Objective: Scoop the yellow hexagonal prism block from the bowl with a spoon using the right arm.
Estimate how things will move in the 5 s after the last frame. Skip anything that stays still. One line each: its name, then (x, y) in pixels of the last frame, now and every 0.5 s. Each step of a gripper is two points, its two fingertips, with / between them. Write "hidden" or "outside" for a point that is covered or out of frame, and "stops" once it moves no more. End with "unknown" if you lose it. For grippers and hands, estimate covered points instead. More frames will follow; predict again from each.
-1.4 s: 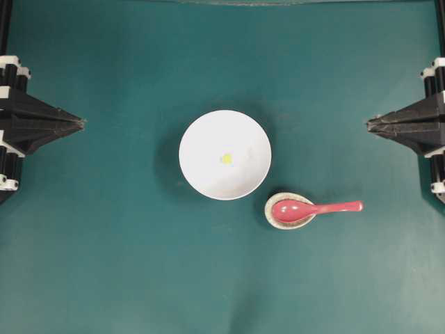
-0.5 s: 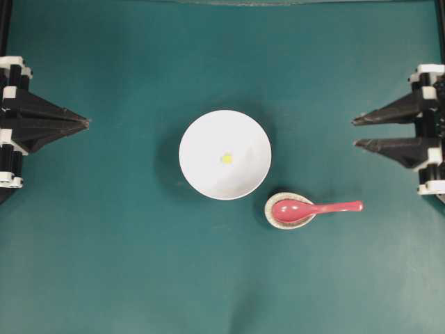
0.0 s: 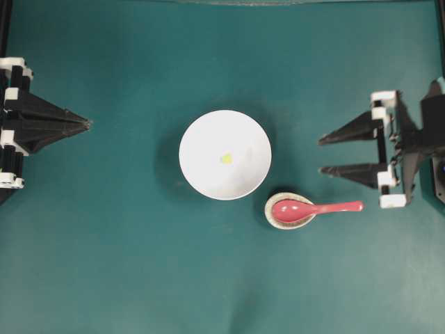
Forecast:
red spoon: (314, 210) (314, 210) (314, 210) (314, 210) (314, 210) (314, 210) (314, 210) (314, 210) (314, 210) (311, 203) (306, 188)
robot's right gripper: (328, 178)/(325, 132) (326, 210)/(322, 168) (327, 219)/(324, 179) (330, 223)/(327, 184) (326, 224)/(324, 186) (324, 227)/(321, 190) (325, 228)/(321, 191) (324, 228)/(321, 191) (323, 222)/(321, 197) (323, 221)/(321, 196) (316, 204)/(314, 178)

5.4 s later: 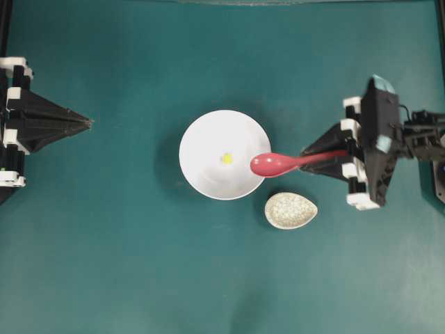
red spoon: (296, 162) (278, 145) (261, 147) (253, 151) (246, 155) (234, 154) (224, 150) (220, 147) (222, 143) (234, 141) (250, 133)
yellow hexagonal block: (227, 159) (227, 159) (227, 159) (222, 159) (217, 159) (206, 156) (196, 151) (192, 148) (195, 145) (206, 142) (215, 133)
robot's right gripper: (306, 176)/(305, 149) (292, 156)/(293, 130) (273, 156)/(274, 131) (270, 161)/(271, 137) (258, 160)/(259, 136) (244, 162)/(245, 139) (233, 157)/(235, 133) (226, 154)/(229, 130) (230, 151)/(233, 128) (242, 151)/(246, 127) (257, 147)/(261, 120)

